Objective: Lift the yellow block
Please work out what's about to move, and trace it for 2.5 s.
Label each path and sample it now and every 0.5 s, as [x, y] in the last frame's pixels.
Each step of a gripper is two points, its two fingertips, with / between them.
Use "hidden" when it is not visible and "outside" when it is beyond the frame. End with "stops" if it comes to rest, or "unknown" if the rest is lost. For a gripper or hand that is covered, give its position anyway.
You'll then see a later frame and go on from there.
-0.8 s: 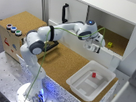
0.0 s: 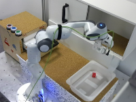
gripper: [108, 47]/[100, 43] [112, 48]/[104, 45] [115, 47]/[107, 44] [116, 45]/[108, 43] [115, 45]/[107, 42] [112, 44]/[109, 43]

